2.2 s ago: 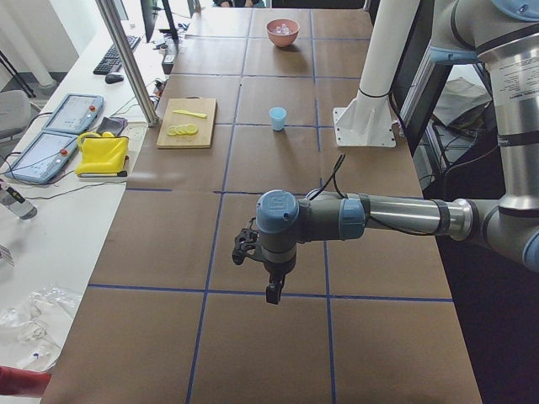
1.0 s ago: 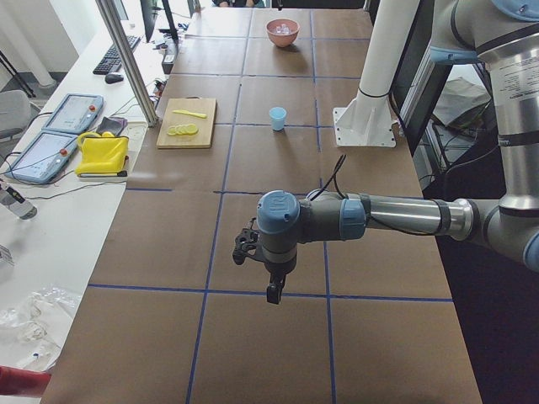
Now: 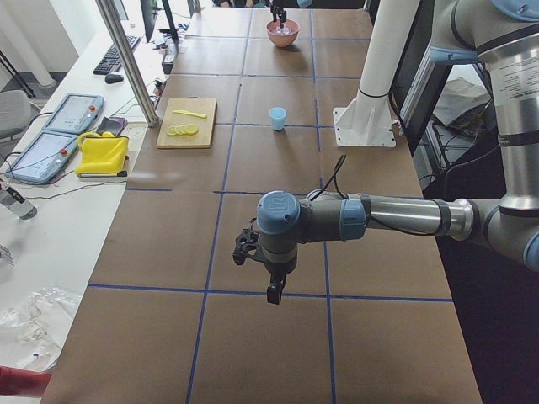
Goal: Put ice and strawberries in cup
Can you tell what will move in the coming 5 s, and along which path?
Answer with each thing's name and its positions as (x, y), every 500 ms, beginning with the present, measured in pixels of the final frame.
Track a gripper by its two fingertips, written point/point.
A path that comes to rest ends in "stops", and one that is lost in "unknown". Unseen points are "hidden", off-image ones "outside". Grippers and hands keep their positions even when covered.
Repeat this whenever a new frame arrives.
clear ice cube: (283, 29) (283, 29) (283, 29) (283, 29) (278, 27) (269, 23) (270, 47) (272, 72) (277, 90) (281, 108) hidden
right gripper (far arm): (280, 29)/(283, 27) (281, 29)/(283, 27) (281, 30)/(284, 28) (281, 30)/(283, 28) (277, 27)/(279, 26) (268, 24)/(270, 22) (270, 49)/(271, 47) (272, 73)/(273, 71) (277, 92)/(277, 89) (281, 110)/(282, 107) (279, 111)/(280, 108)

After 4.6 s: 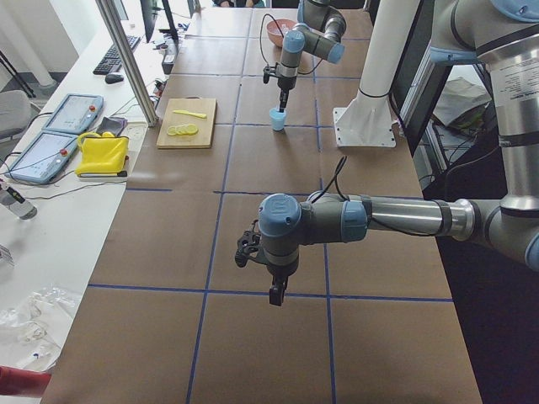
right gripper (far arm): (281, 112)/(282, 109) (279, 110)/(280, 108) (277, 99)/(279, 97) (276, 69)/(278, 67) (275, 43)/(278, 40) (275, 35)/(284, 34) (276, 26)/(289, 27) (276, 25)/(291, 26) (275, 26)/(290, 27) stops

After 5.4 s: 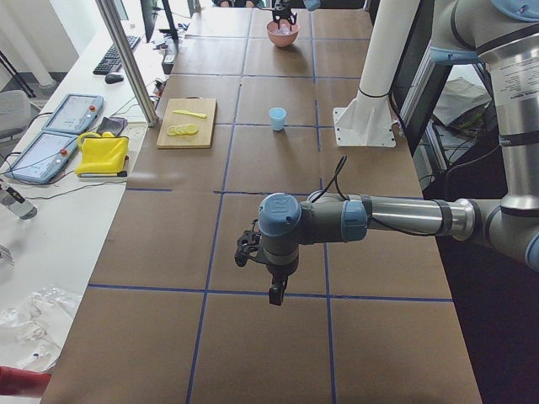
clear ice cube: (286, 30) (286, 30) (285, 30) (284, 29) (282, 27) (279, 26) (278, 49) (277, 71) (275, 94) hidden hidden
right gripper (far arm): (279, 29)/(291, 29) (280, 30)/(290, 30) (281, 31)/(289, 31) (281, 31)/(287, 31) (280, 28)/(284, 28) (278, 28)/(280, 26) (277, 50)/(279, 48) (276, 73)/(278, 71) (275, 96)/(276, 93) (276, 103)/(277, 100) (276, 110)/(277, 108)

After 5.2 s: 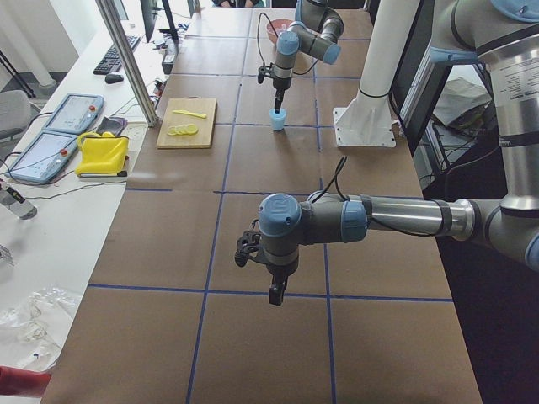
clear ice cube: hidden hidden (283, 32) (283, 32) (283, 32) (283, 32) (283, 32) (283, 32) (284, 30) (281, 28) (271, 26)
right gripper (far arm): (276, 114)/(277, 111) (273, 95)/(274, 92) (271, 76)/(271, 73) (274, 44)/(275, 41) (278, 30)/(280, 28) (283, 27)/(285, 25) (284, 28)/(286, 26) (285, 28)/(288, 27) (285, 29)/(287, 27) (280, 28)/(282, 26) (271, 26)/(272, 23)

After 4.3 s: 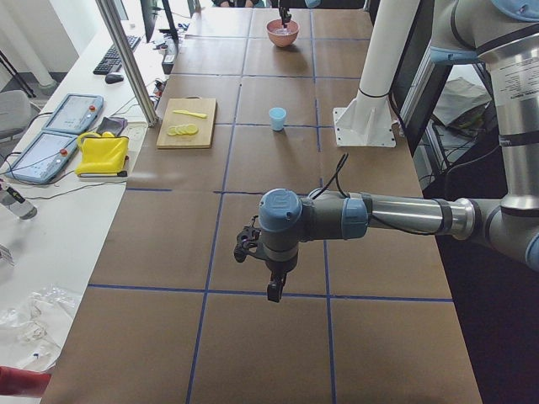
clear ice cube: (285, 29) (276, 27) (270, 32) (270, 52) (271, 72) (273, 93) (275, 104) hidden hidden hidden hidden
left gripper (near arm): (273, 301)/(275, 296) (273, 301)/(275, 296) (273, 301)/(274, 296) (270, 298)/(271, 293) (268, 297)/(269, 292) (267, 297)/(269, 292) (267, 297)/(269, 292) (267, 296)/(269, 291) (268, 295)/(269, 290) (262, 291)/(264, 286) (243, 281)/(246, 276)
right gripper (far arm): (284, 29)/(286, 27) (275, 27)/(277, 24) (270, 32)/(271, 29) (270, 52)/(271, 49) (271, 72)/(272, 70) (273, 94)/(274, 91) (274, 107)/(275, 104) (275, 111)/(276, 108) (276, 114)/(277, 112) (272, 112)/(273, 109) (265, 83)/(266, 80)

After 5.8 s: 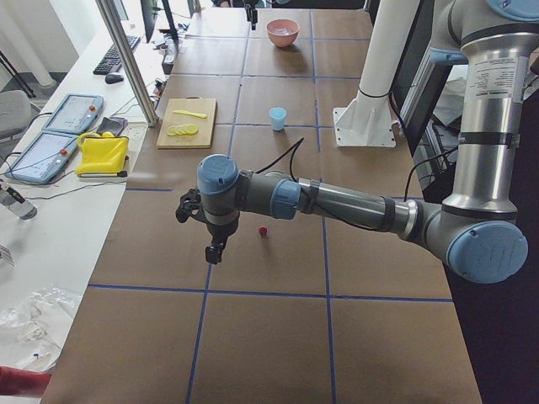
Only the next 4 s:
left gripper (near arm): (211, 263)/(216, 260) (224, 255)/(227, 250) (236, 246)/(239, 241) (247, 239)/(250, 233) (252, 240)/(255, 233) (258, 240)/(260, 234) (261, 236)/(263, 229) (258, 211)/(260, 206) (255, 186)/(256, 183)

